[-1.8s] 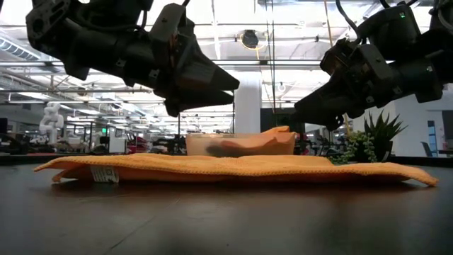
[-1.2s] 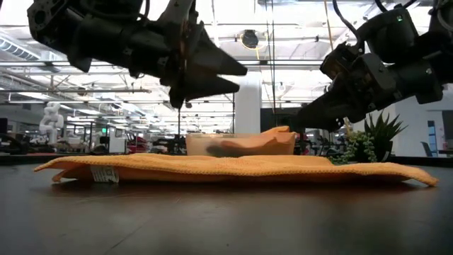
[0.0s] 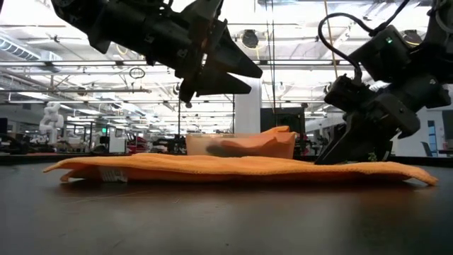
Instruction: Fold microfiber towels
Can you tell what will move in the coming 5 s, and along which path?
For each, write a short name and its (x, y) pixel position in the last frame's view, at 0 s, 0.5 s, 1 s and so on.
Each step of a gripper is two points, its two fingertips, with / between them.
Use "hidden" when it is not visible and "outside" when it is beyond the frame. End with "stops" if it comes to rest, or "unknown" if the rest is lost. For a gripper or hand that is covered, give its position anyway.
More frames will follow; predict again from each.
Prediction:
left gripper: (262, 74)/(251, 89) (262, 74)/(251, 90) (262, 75)/(252, 89) (261, 76)/(252, 89) (260, 81)/(251, 91) (260, 85)/(251, 94) (261, 88)/(252, 97) (262, 88)/(254, 98) (263, 86)/(256, 96) (264, 84)/(258, 94) (277, 98)/(273, 109)
right gripper: (320, 159)/(314, 164) (315, 103)/(303, 124) (319, 101)/(305, 121) (322, 98)/(307, 119) (316, 97)/(303, 113) (311, 100)/(300, 112) (313, 107)/(303, 119) (317, 119)/(307, 131) (318, 135)/(309, 146) (320, 152)/(311, 161) (315, 154)/(309, 162)

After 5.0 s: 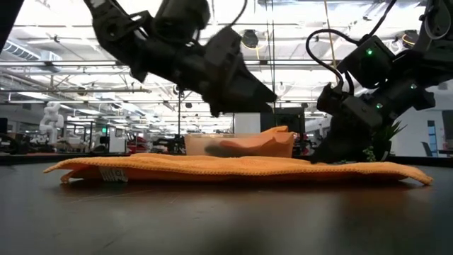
orange microfiber towel: (237, 169) (243, 169) (252, 160) (261, 152) (263, 149) (259, 150) (256, 141) (251, 130) (249, 137) (249, 134) (263, 100)
left gripper: (277, 98)/(273, 109) (294, 97)/(287, 107) (294, 94)/(288, 102) (294, 91)/(289, 97) (293, 92)/(291, 96) (288, 98)/(286, 101) (283, 82)/(281, 86) (282, 64)/(280, 69) (274, 77)/(272, 82) (271, 75)/(269, 79) (254, 28)/(251, 32)
right gripper: (315, 154)/(309, 162) (322, 156)/(318, 159) (308, 124)/(304, 128) (293, 93)/(291, 97) (290, 86)/(287, 91) (305, 106)/(307, 113) (330, 116)/(354, 133) (343, 140)/(331, 137) (337, 141)/(329, 142) (325, 128)/(321, 129) (335, 44)/(333, 40)

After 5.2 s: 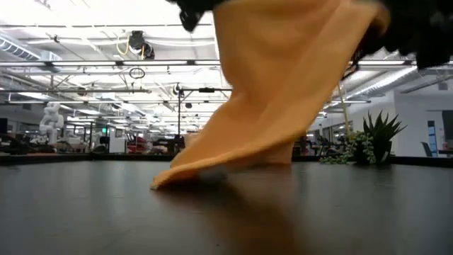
orange microfiber towel: (275, 85) (319, 64) (256, 127) (254, 133) (252, 139) (252, 145) (256, 154) (250, 168) (246, 169) stops
left gripper: (231, 0)/(228, 0) outside (193, 0)/(190, 0) (195, 34)/(192, 35) (198, 68)/(195, 70) (198, 101)/(195, 104) (191, 124)/(187, 127) (182, 126)/(176, 130) (166, 112)/(157, 116) (196, 88)/(190, 96) (195, 104)/(189, 115)
right gripper: (350, 4)/(347, 0) outside (365, 0)/(361, 0) (342, 39)/(338, 40) (319, 78)/(315, 80) (303, 112)/(299, 115) (317, 120)/(319, 118) (331, 118)/(357, 99) (315, 117)/(342, 95) (285, 105)/(303, 88) (286, 115)/(291, 115)

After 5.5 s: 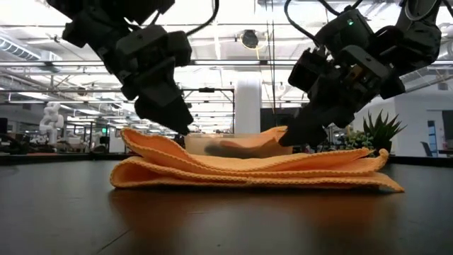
orange microfiber towel: (246, 169) (247, 169) (248, 169) (249, 166) (265, 145) (258, 124) (245, 119) (246, 129) (248, 136) stops
left gripper: (193, 120)/(188, 134) (188, 135)/(180, 146) (184, 148)/(175, 156) (176, 155)/(171, 158) (212, 126)/(208, 129) (223, 100)/(219, 102) (217, 97)/(214, 100) (215, 98)/(213, 114) (215, 94)/(213, 113) (223, 87)/(221, 96) (241, 74)/(236, 79)
right gripper: (287, 126)/(279, 142) (291, 139)/(284, 149) (293, 151)/(288, 156) (302, 155)/(298, 158) (286, 108)/(282, 110) (281, 93)/(278, 96) (271, 104)/(268, 106) (277, 102)/(269, 118) (286, 92)/(275, 117) (295, 91)/(289, 107) (316, 106)/(315, 111)

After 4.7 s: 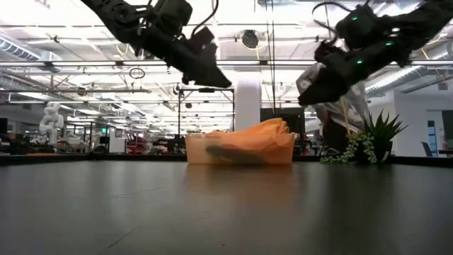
left gripper: (231, 83)/(228, 87) (240, 73)/(236, 78) stops
right gripper: (299, 98)/(299, 103) (323, 105)/(320, 111) (338, 99)/(330, 109) (346, 95)/(335, 107) (347, 98)/(337, 110) (347, 100)/(337, 111) (347, 100)/(336, 111) (347, 96)/(338, 107) (351, 85)/(352, 92) (370, 94)/(390, 76) (391, 107)/(426, 72)

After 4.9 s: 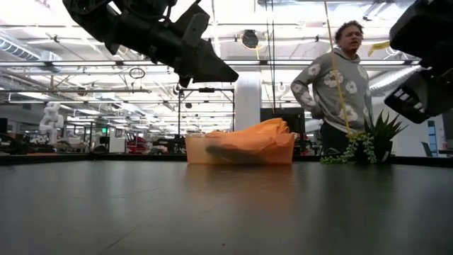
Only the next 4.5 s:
yellow microfiber towel: hidden hidden hidden hidden hidden hidden (362, 122) (335, 116) (331, 113) (325, 110)
left gripper: (239, 75)/(235, 81) (239, 76)/(235, 81) (239, 76)/(235, 81) (239, 76)/(235, 81) (239, 72)/(235, 79) (243, 60)/(238, 69) (250, 58)/(244, 71) (259, 70)/(250, 85) (264, 58)/(256, 78) (265, 45)/(259, 68)
right gripper: (385, 101)/(420, 64) (413, 130)/(446, 103) (426, 138)/(452, 127) (430, 133)/(452, 138) (409, 125)/(444, 105) (367, 91)/(377, 88) (333, 68)/(329, 73) (320, 63)/(316, 66) (317, 59)/(314, 62) (315, 57)/(311, 60)

